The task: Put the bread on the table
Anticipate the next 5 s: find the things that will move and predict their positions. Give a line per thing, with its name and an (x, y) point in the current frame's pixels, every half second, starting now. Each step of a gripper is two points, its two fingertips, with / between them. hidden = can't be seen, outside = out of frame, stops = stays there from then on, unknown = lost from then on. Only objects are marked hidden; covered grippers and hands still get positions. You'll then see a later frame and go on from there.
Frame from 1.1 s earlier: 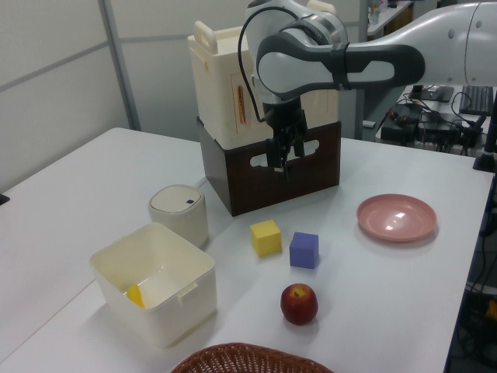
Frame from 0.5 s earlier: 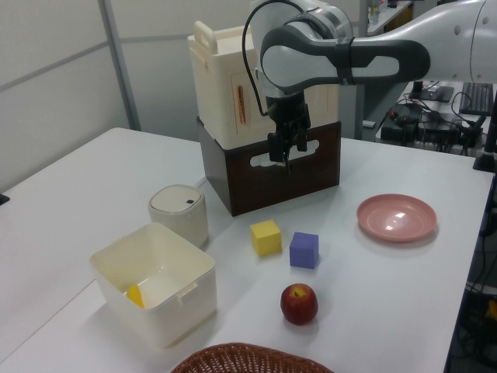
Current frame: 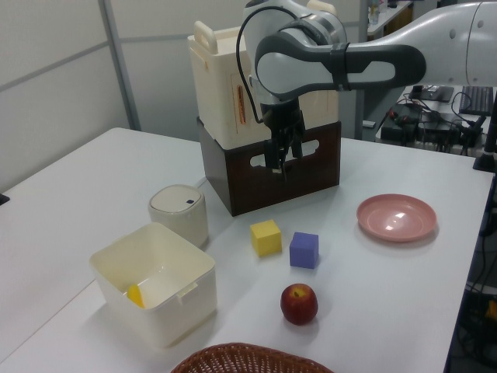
gripper: (297, 159)/(281, 181) (295, 193)/(282, 216) (296, 234)/(288, 260) (296, 258)/(289, 286) (279, 285)/(273, 320) (250, 340)/outside outside outside outside outside (229, 367)/outside

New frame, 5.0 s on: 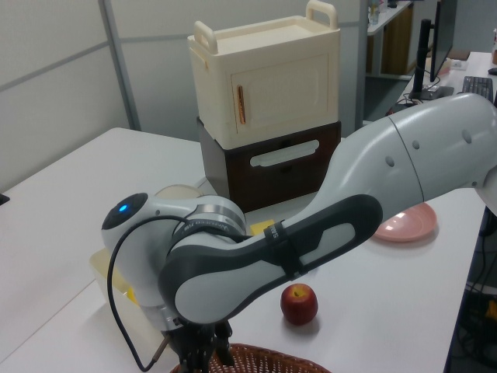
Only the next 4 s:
bread with orange topping: hidden hidden hidden hidden hidden (222, 371) (244, 287) (273, 232) (296, 252)
gripper: (228, 368)/outside outside outside outside outside outside (247, 279)/(244, 284) (275, 225)/(273, 228) (292, 196)/(282, 216)

